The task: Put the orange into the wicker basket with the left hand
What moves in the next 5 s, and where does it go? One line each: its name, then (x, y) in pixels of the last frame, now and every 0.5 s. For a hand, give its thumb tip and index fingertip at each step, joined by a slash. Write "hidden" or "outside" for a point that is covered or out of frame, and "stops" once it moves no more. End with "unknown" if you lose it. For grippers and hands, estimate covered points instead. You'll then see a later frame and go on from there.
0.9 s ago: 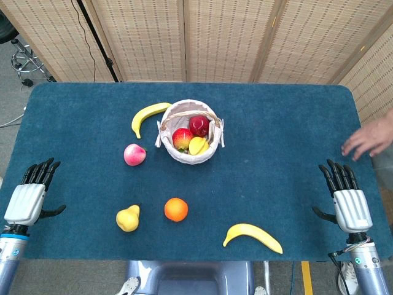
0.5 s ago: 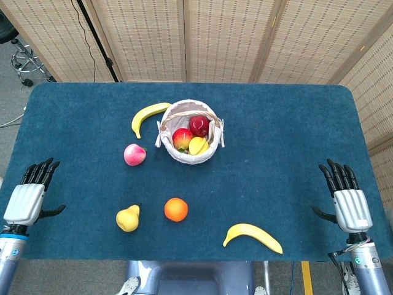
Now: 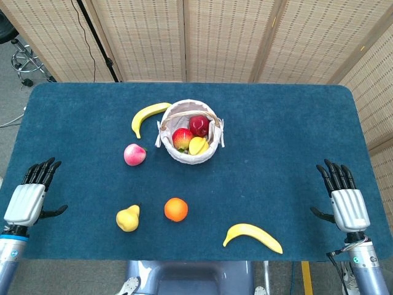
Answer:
orange: (176, 210) (176, 210) (176, 210) (176, 210) (173, 197) (161, 176) (165, 150) (182, 140) (188, 142) (184, 143) (183, 144)
left robot hand: (68, 206)/(61, 161) (112, 224)/(117, 178) (149, 235)/(162, 191) (166, 226)/(178, 193) (168, 206)/(176, 184) (156, 187)/(163, 163) (159, 161)/(168, 137) (174, 153)/(185, 128) (174, 168)/(188, 131) (149, 178)/(158, 136) (103, 192)/(103, 146)
right robot hand: (310, 207)/(317, 165) (315, 206)/(324, 164) (320, 206)/(332, 163) (324, 206)/(338, 163) (322, 208)/(336, 165) (319, 210)/(332, 166) (319, 210)/(332, 166) (320, 210)/(334, 166) (319, 210)/(332, 167) (318, 211)/(330, 167) (317, 211)/(329, 167)

